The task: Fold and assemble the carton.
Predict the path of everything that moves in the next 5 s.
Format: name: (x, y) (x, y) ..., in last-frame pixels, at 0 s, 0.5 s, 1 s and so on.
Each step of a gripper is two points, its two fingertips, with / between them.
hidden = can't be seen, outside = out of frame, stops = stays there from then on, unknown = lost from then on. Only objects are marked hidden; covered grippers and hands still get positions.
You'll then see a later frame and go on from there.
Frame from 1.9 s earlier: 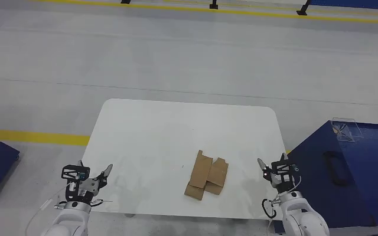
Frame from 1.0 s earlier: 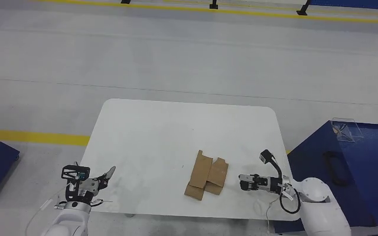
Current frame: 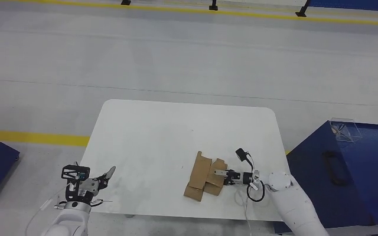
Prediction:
brown cardboard carton: (206, 176) (205, 175) (192, 156) (178, 137) (184, 140) (196, 150) (199, 131) (199, 104) (202, 118) (190, 143) (206, 123)
robot's right gripper: (215, 173)/(223, 182) (211, 173)/(213, 176) (196, 153)/(195, 153) (183, 139)/(183, 139) (183, 139)/(183, 139) (191, 147)/(190, 147) (252, 125)/(252, 126) (194, 109)/(194, 110) (229, 109)/(228, 110) (202, 148)/(202, 148) (216, 132)/(216, 132)

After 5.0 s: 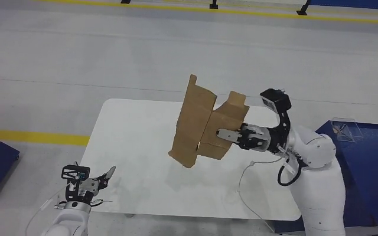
brown cardboard carton: (206, 123) (238, 121) (212, 133) (219, 133) (209, 147) (200, 154) (237, 140) (253, 111) (258, 115) (214, 140) (185, 162)
robot's left gripper: (78, 163)/(116, 168) (78, 163)/(116, 168) (78, 163)/(116, 168) (78, 163)/(116, 168) (78, 163)/(116, 168) (78, 163)/(116, 168) (78, 163)/(116, 168) (78, 163)/(116, 168) (78, 163)/(116, 168) (78, 163)/(116, 168) (102, 169)/(121, 159)
robot's right gripper: (216, 132)/(216, 132) (244, 130)/(244, 129) (214, 142)/(214, 142) (224, 148)/(224, 147) (218, 152)/(218, 152) (208, 160)/(208, 160) (287, 138)/(286, 139) (242, 117)/(242, 117) (258, 117)/(257, 118) (200, 155)/(199, 155) (194, 161)/(194, 161)

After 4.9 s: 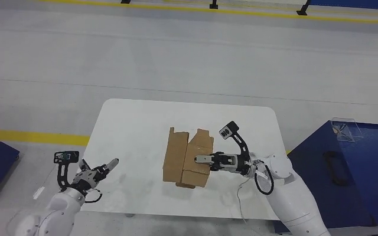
brown cardboard carton: (187, 159) (178, 175) (164, 189) (160, 179) (159, 166) (168, 146) (172, 151) (172, 160) (173, 170) (174, 180) (176, 187)
robot's left gripper: (89, 162)/(119, 160) (141, 182)/(132, 172) (155, 188)/(149, 179) (153, 182)/(153, 182) (147, 150)/(147, 150) (159, 143)/(158, 143) (161, 144)/(160, 144) (153, 140)/(140, 136) (137, 137)/(100, 129) (157, 148)/(123, 140) (172, 165)/(157, 153)
robot's right gripper: (194, 159)/(194, 159) (187, 173)/(187, 174) (171, 188)/(171, 189) (170, 187)/(170, 188) (193, 167)/(183, 166) (190, 176)/(189, 157) (179, 169)/(179, 165) (183, 165)/(183, 164) (192, 168)/(192, 168) (190, 191)/(190, 190) (192, 196)/(192, 196)

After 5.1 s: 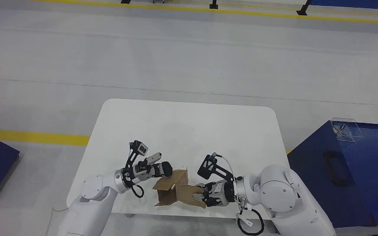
brown cardboard carton: (177, 189) (178, 188) (178, 188) (177, 183) (176, 178) (174, 177) (175, 178) (178, 183) (186, 187) (192, 176) (189, 166)
robot's left gripper: (173, 167)/(159, 154) (172, 167)/(159, 154) (172, 167)/(159, 154) (141, 162)/(157, 168) (132, 171)/(160, 176) (142, 171)/(170, 176) (163, 172)/(167, 172) (173, 177)/(173, 177) (185, 184)/(185, 184) (188, 164)/(187, 164) (191, 165)/(191, 164)
robot's right gripper: (192, 197)/(192, 196) (192, 197)/(192, 196) (192, 197)/(192, 196) (191, 189)/(192, 189) (188, 183)/(188, 183) (185, 185)/(185, 185) (186, 187)/(186, 187) (185, 189)/(190, 182) (209, 163)/(225, 149) (212, 155)/(231, 144) (213, 152)/(235, 145)

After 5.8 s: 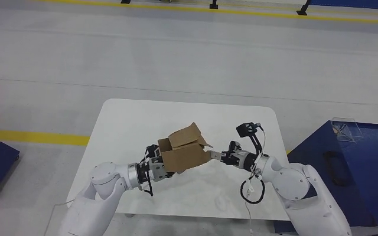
brown cardboard carton: (184, 150) (181, 147) (187, 153) (197, 169) (193, 165) (190, 161) (187, 158) (184, 155) (181, 152) (179, 151) (180, 154)
robot's left gripper: (188, 160)/(188, 160) (188, 158)/(187, 158) (189, 162)/(189, 161) (195, 173)/(195, 173) (192, 167)/(192, 167) (191, 169)/(191, 169) (189, 168)/(189, 167) (189, 169)/(189, 168) (186, 162)/(186, 162) (182, 157)/(182, 157) (184, 160)/(184, 160)
robot's right gripper: (208, 154)/(229, 147) (199, 161)/(222, 150) (208, 151)/(231, 145) (200, 150)/(225, 142) (214, 146)/(236, 138) (208, 150)/(232, 142) (203, 151)/(227, 143) (194, 156)/(218, 147) (195, 152)/(219, 144) (203, 154)/(227, 148) (196, 148)/(222, 143)

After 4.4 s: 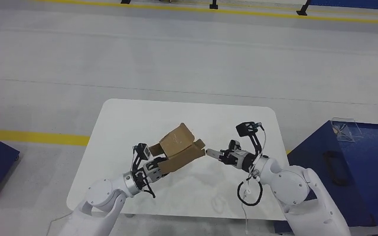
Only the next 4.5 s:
brown cardboard carton: (178, 150) (180, 153) (181, 155) (181, 157) (179, 157) (176, 155) (180, 157) (184, 159) stops
robot's left gripper: (180, 156)/(180, 155) (184, 160)/(184, 160) (186, 164)/(186, 164) (185, 164)/(185, 164) (185, 165)/(185, 165) (182, 162)/(182, 162) (186, 165)/(186, 165) (189, 167)/(189, 166) (189, 168)/(189, 168) (190, 170)/(190, 169)
robot's right gripper: (206, 152)/(229, 146) (194, 152)/(219, 146) (200, 136)/(232, 130) (186, 148)/(218, 136) (190, 142)/(222, 134) (197, 157)/(220, 156) (199, 154)/(218, 153) (195, 153)/(215, 151) (192, 153)/(212, 151) (197, 159)/(215, 158)

